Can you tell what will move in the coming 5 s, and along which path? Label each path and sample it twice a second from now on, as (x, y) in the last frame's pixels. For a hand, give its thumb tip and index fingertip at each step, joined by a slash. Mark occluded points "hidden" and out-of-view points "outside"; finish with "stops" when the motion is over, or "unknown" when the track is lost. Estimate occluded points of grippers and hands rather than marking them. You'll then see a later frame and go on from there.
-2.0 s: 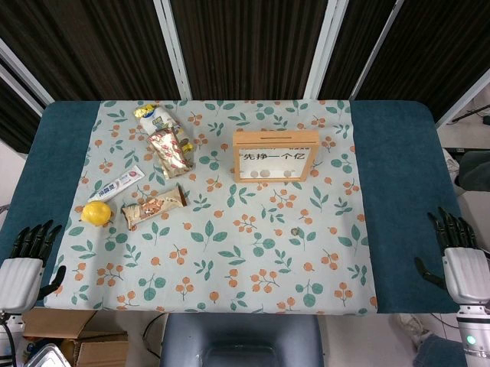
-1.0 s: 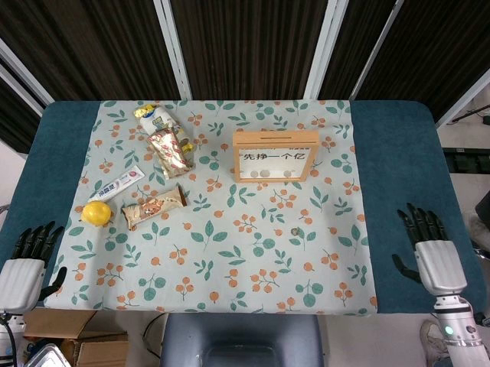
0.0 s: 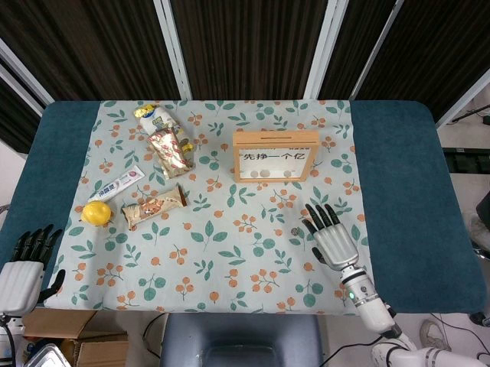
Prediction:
right robot hand: (313, 248)/(303, 220) (305, 245)/(296, 222) (299, 244)/(292, 226) (299, 243)/(293, 231) (299, 242)/(295, 232) (299, 242)/(296, 233) (300, 242)/(297, 234) (299, 241)/(298, 235) stops

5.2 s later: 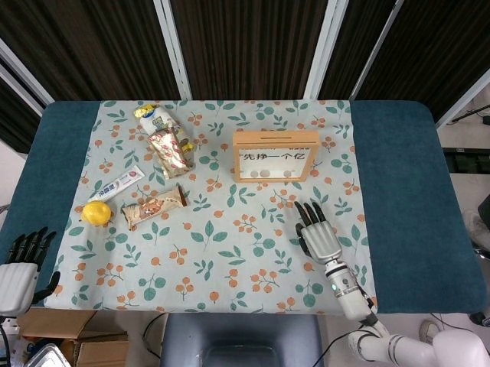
right robot hand: (300, 238)/(299, 234) (302, 232)/(301, 228) (303, 207)/(302, 202) (296, 155)/(295, 148) (282, 136)/(281, 126) (273, 130)/(272, 118) (271, 133)/(270, 121) (272, 133)/(271, 122) (274, 134)/(273, 122) (275, 133)/(273, 117) (285, 132)/(282, 104)

